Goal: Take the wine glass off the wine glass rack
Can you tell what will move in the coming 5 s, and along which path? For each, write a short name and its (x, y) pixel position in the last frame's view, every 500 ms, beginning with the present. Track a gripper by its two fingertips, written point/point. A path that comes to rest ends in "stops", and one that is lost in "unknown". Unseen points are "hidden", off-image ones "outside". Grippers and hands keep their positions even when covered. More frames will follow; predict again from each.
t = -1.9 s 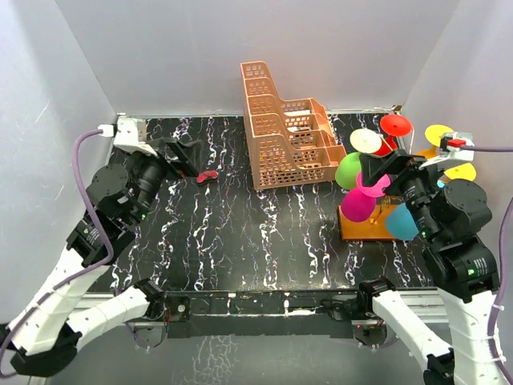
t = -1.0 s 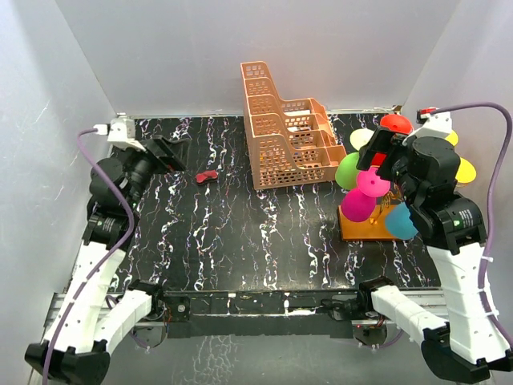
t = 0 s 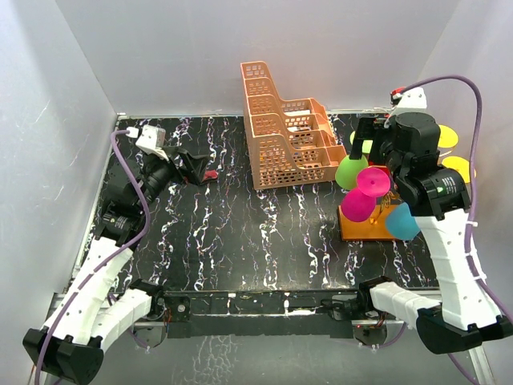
pink wine glass: (362, 197) (362, 197) (362, 197) (362, 197) (362, 197) (366, 197) (373, 199) (376, 199) (373, 197) (374, 191) (383, 189)
robot's right gripper: (356, 140)/(394, 141) (373, 147)/(409, 160) (374, 167)/(402, 180) (371, 176)/(393, 188) (374, 180)/(389, 189) (378, 180)/(384, 185) (380, 179)/(383, 183) (379, 175)/(381, 178) (376, 172)/(377, 174) (383, 168)/(383, 170) (395, 167)/(395, 169)

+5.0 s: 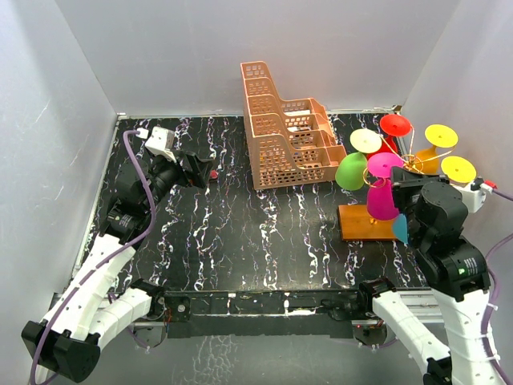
pink wine glass: (383, 189) (383, 196) (362, 195) (324, 186) (298, 173) (288, 176) (293, 175) (299, 173) (302, 171) stops
robot's left gripper: (186, 152)/(214, 160) (188, 154)/(215, 162) (193, 156)/(219, 163) (215, 172)/(233, 171) (252, 170)/(248, 161) (267, 180)/(258, 169) (272, 182)/(261, 172) (276, 179)/(265, 171) (278, 176)/(268, 170) (283, 173)/(275, 169) (283, 173)/(281, 172)
robot's right gripper: (395, 168)/(395, 170) (398, 177)/(398, 179) (376, 182)/(376, 183) (332, 183)/(332, 182) (319, 165)/(319, 165) (314, 167)/(314, 168) (319, 167)/(319, 167) (324, 166)/(323, 166) (336, 161)/(335, 161) (347, 156)/(346, 157) (346, 157)/(345, 159)

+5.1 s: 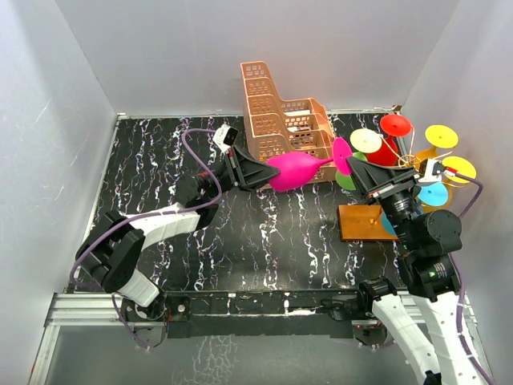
pink wine glass: (304, 168) (302, 173) (289, 184) (236, 191) (191, 196) (175, 190) (179, 184) stops
robot's left gripper: (282, 170)/(281, 170) (283, 171)/(282, 171) (276, 186)/(275, 186) (226, 189)/(227, 189) (198, 194)/(199, 194) (184, 185)/(185, 185) (186, 179)/(190, 178) (180, 167)/(201, 166) (194, 131)/(214, 135) (211, 152)/(232, 165) (214, 153)/(236, 168)
robot's right gripper: (347, 157)/(346, 159) (351, 165)/(352, 173) (371, 164)/(385, 171) (388, 167)/(413, 171) (399, 166)/(429, 169) (402, 165)/(432, 169) (406, 164)/(437, 169) (399, 165)/(431, 173) (398, 157)/(430, 170) (371, 145)/(401, 158) (365, 138)/(388, 148)

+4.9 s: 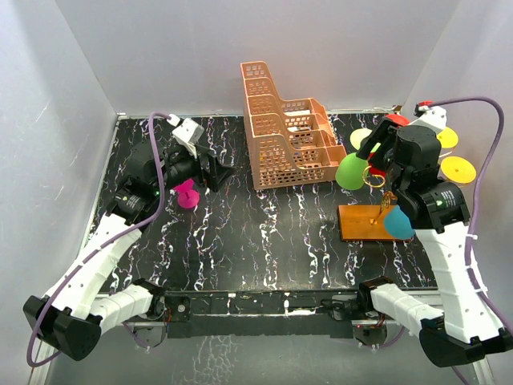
green wine glass: (357, 161) (357, 161) (357, 161) (356, 161) (360, 162) (366, 162) (369, 163) (373, 164) stops
robot's right gripper: (365, 140)/(389, 150) (365, 135)/(384, 144) (368, 135)/(385, 144) (369, 136)/(384, 146) (371, 137)/(380, 143) (375, 137)/(381, 141) (375, 136)/(378, 139) (378, 137)/(380, 139) (379, 137)/(380, 139) (382, 135)/(382, 137) (389, 135)/(390, 137)

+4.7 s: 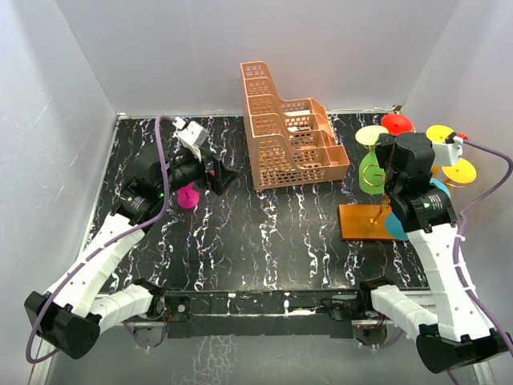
green wine glass: (374, 162) (374, 160) (374, 158) (376, 156) (381, 152) (375, 158) (356, 157) (323, 165) (307, 171) (300, 168) (294, 165)
robot's left gripper: (218, 156)/(240, 172) (218, 156)/(240, 172) (219, 156)/(241, 172) (219, 156)/(241, 172) (219, 156)/(241, 172) (221, 157)/(242, 173) (222, 158)/(243, 174) (223, 163)/(245, 176) (229, 171)/(249, 175) (255, 158)/(257, 158) (263, 161)/(251, 161)
robot's right gripper: (385, 135)/(386, 137) (390, 135)/(390, 137) (383, 131)/(383, 133) (388, 128)/(388, 130) (395, 127)/(396, 129) (394, 132)/(394, 134) (363, 135)/(364, 136) (322, 148)/(323, 148) (323, 174)/(323, 173) (330, 155)/(329, 154) (329, 153)/(327, 153)

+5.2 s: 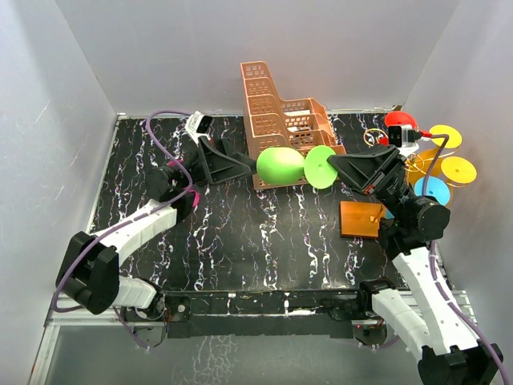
green wine glass: (294, 166) (298, 172) (295, 174) (284, 186) (254, 197) (210, 207) (205, 197) (211, 191) (208, 185) stops
robot's left gripper: (264, 166)/(252, 167) (275, 178)/(269, 178) (272, 179)/(271, 179) (264, 190)/(264, 190) (244, 201)/(244, 200) (211, 205)/(212, 204) (215, 197)/(216, 197) (222, 191)/(223, 191) (217, 185)/(219, 186) (210, 178)/(222, 181) (203, 144)/(231, 149)
robot's right gripper: (331, 154)/(329, 154) (334, 157)/(333, 157) (341, 156)/(339, 157) (356, 149)/(367, 150) (380, 124)/(402, 136) (347, 132)/(378, 129) (340, 157)/(368, 137) (348, 162)/(377, 141) (350, 161)/(380, 141) (349, 161)/(379, 143) (353, 169)/(386, 158)

